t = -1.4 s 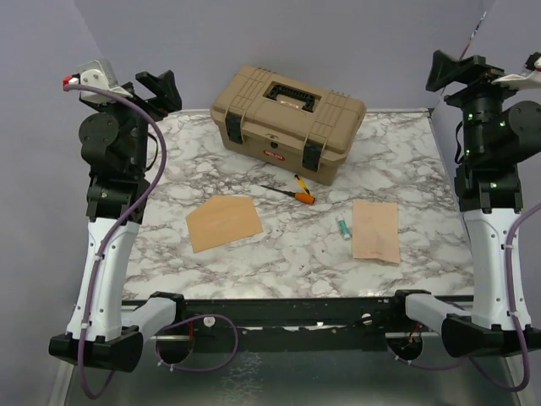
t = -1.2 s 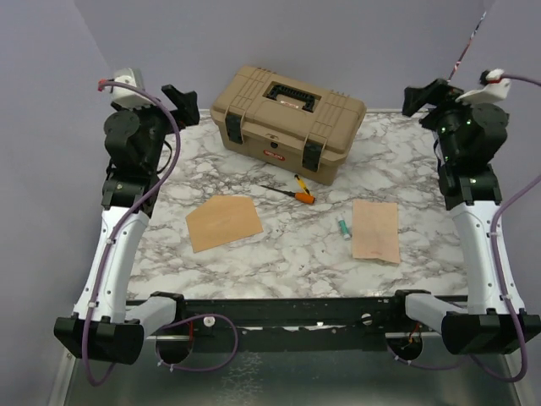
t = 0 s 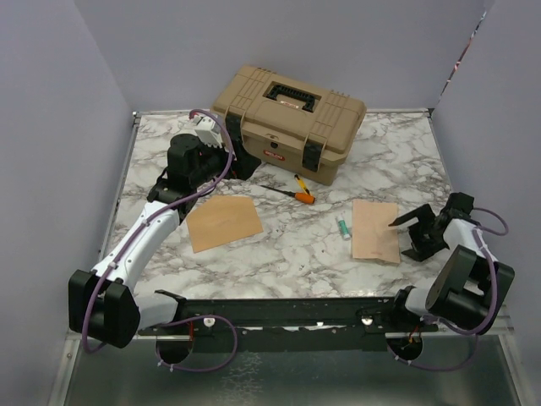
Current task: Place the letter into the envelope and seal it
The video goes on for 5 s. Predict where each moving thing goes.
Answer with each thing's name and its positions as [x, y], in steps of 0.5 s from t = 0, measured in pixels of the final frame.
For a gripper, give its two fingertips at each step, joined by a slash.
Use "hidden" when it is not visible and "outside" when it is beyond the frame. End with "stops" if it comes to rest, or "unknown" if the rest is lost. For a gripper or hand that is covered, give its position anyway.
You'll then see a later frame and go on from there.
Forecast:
peach and cream paper letter: [375, 231] [371, 224] [367, 217] [366, 206] [377, 179] [381, 150] [374, 140] [365, 139] [358, 142] [353, 143] [351, 142]
green and white glue stick: [343, 228] [339, 227] [335, 226] stops
white glue stick cap: [347, 236] [341, 235] [335, 235] [330, 234] stops
robot's left gripper: [237, 156]/[260, 160] [237, 156]/[260, 160] [237, 156]/[261, 159] [238, 151]/[261, 154] [251, 142]/[271, 137] [304, 159]/[317, 144] [352, 162]/[361, 144] [349, 137]/[349, 137] [346, 134]/[346, 134] [343, 134]/[343, 134] [339, 137]/[339, 137]
robot's right gripper: [392, 226]/[403, 251] [380, 237]/[384, 250] [375, 230]/[378, 240] [390, 210]/[390, 210] [397, 180]/[397, 180] [403, 156]/[403, 156] [400, 148]/[400, 148] [393, 153]/[393, 153] [386, 135]/[384, 148] [377, 128]/[373, 134] [369, 122]/[366, 125]

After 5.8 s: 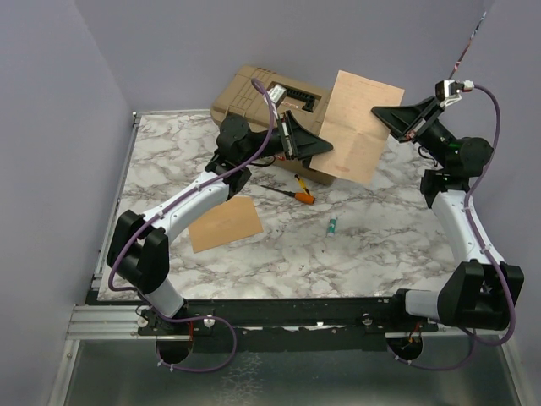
peach and cream paper letter: [357, 128] [355, 128] [341, 148] [321, 143] [314, 148] [311, 163] [312, 166] [313, 165] [310, 169] [314, 173] [317, 173]
robot's left gripper: [331, 146]/[332, 144] [330, 143]/[330, 143] [323, 142]/[323, 142] [312, 128]/[312, 128] [307, 134]/[307, 134] [308, 147]/[308, 147] [301, 144]/[303, 147] [231, 115]/[256, 120] [296, 150]/[307, 166] [299, 166]/[304, 175] [302, 169]/[308, 178]
robot's right gripper: [373, 108]/[373, 108] [371, 105]/[371, 105] [361, 132]/[364, 124] [357, 158]/[359, 140] [347, 148]/[351, 138] [331, 176]/[326, 159] [330, 171]/[330, 171] [328, 161]/[328, 161] [319, 165]/[319, 165] [319, 161]/[319, 161] [317, 160]/[317, 160]

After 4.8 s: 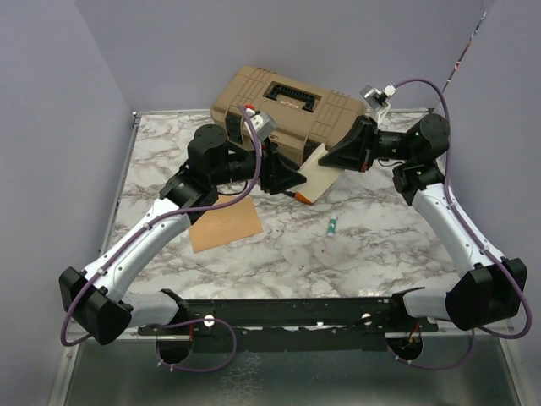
peach and cream paper letter: [317, 175] [317, 170] [316, 162] [310, 149] [314, 137] [309, 134] [312, 142] [316, 149] [321, 154] [319, 166] [309, 184]
brown envelope: [223, 222] [223, 222] [223, 222] [223, 222] [223, 222] [223, 222] [223, 222] [225, 223] [229, 226] [236, 245] [237, 255]
robot's left gripper: [301, 168]/[306, 178] [303, 170]/[306, 173] [301, 169]/[301, 169] [299, 157]/[299, 157] [302, 146]/[302, 146] [289, 148]/[303, 157] [211, 207]/[237, 197] [200, 199]/[224, 188] [223, 197]/[244, 193] [254, 221]/[273, 221] [236, 211]/[261, 198]
robot's right gripper: [319, 160]/[319, 160] [316, 157]/[316, 157] [314, 155]/[314, 149] [323, 157]/[325, 147] [316, 143]/[312, 138] [308, 135]/[308, 135] [312, 146]/[312, 146] [315, 151]/[315, 151] [320, 155]/[320, 155] [319, 168]/[319, 168] [310, 187]/[310, 187]

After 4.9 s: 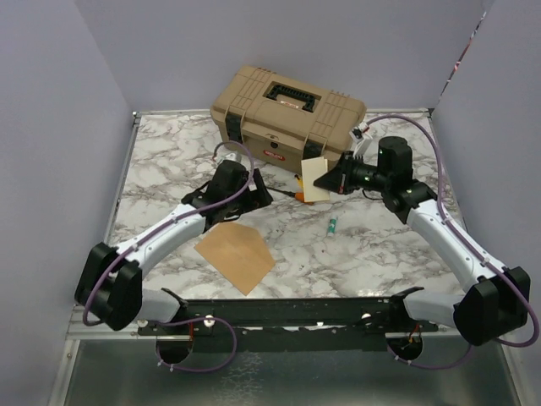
peach and cream paper letter: [315, 179] [285, 204] [268, 221] [269, 234] [266, 240] [259, 240] [258, 239] [258, 240] [258, 239] [254, 244] [253, 244]
brown envelope: [237, 255] [239, 255] [246, 252] [249, 251] [250, 251] [251, 252] [254, 252] [257, 250] [257, 249] stops
robot's left gripper: [246, 207]/[271, 199] [204, 262]/[227, 244] [216, 254]/[235, 237] [220, 243]/[240, 229] [223, 254]/[239, 243] [225, 254]/[240, 245] [225, 253]/[238, 245] [221, 249]/[235, 241] [224, 247]/[234, 241] [228, 243]/[237, 238] [229, 239]/[239, 234]
robot's right gripper: [315, 182]/[315, 182] [280, 210]/[280, 210] [266, 222]/[266, 222] [268, 233]/[268, 233] [266, 244]/[266, 244] [257, 242]/[257, 242] [250, 242]/[261, 240] [257, 233]/[270, 230] [259, 232]/[266, 230] [253, 234]/[260, 233] [249, 233]/[261, 229]

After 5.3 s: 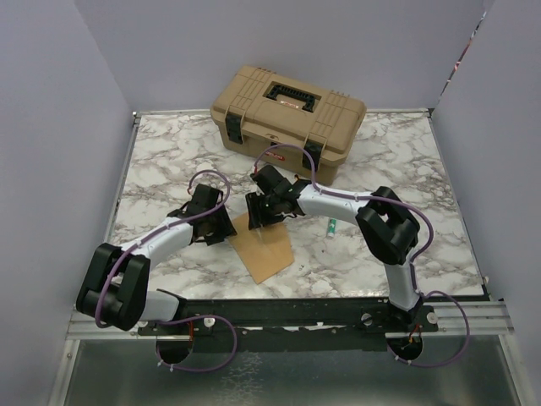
green and white glue stick: [331, 226] [331, 226] [331, 226] [331, 226] hidden hidden hidden [310, 201] [304, 188] [299, 174] [298, 179]
white glue stick cap: [330, 234] [330, 234] [330, 234] [330, 234] hidden hidden hidden [311, 210] [306, 186] [302, 163] hidden
robot's left gripper: [224, 238]/[235, 233] [229, 234]/[236, 231] [229, 233]/[236, 230] [207, 217]/[232, 206] [208, 206]/[234, 197] [210, 206]/[236, 196] [216, 204]/[241, 194] [270, 201]/[289, 196] [293, 184]/[303, 183] [303, 184]/[303, 184] [298, 199]/[299, 200]
robot's right gripper: [250, 228]/[262, 225] [245, 228]/[257, 225] [246, 227]/[258, 224] [290, 202]/[313, 203] [328, 229]/[348, 232] [326, 226]/[340, 229] [331, 222]/[335, 223] [303, 191]/[305, 192] [296, 171]/[298, 172] [296, 170]/[298, 171] [294, 166]/[309, 170]

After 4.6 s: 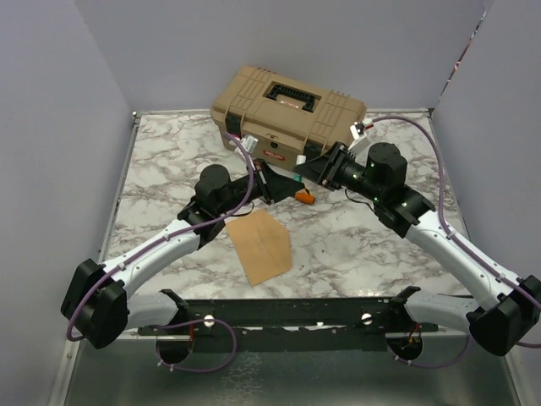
green and white glue stick: [298, 173] [298, 180] [298, 188] [296, 191] [295, 192] [294, 193] [293, 190] [292, 188] [291, 185] [291, 180] [292, 173]
robot's left gripper: [303, 184]/[303, 184] [298, 201]/[298, 202] [298, 204]/[298, 205] [302, 196]/[304, 200] [307, 194]/[308, 197] [298, 207]/[300, 210] [294, 197]/[296, 200] [295, 196]/[297, 198] [294, 195]/[297, 197] [294, 194]/[297, 196] [299, 177]/[302, 179]
robot's right gripper: [295, 167]/[300, 169] [295, 170]/[309, 174] [301, 185]/[302, 185] [297, 182]/[299, 183] [308, 178]/[309, 179] [333, 155]/[335, 156] [368, 194]/[371, 195] [350, 212]/[355, 212] [343, 215]/[352, 217] [342, 198]/[360, 203] [312, 173]/[328, 176]

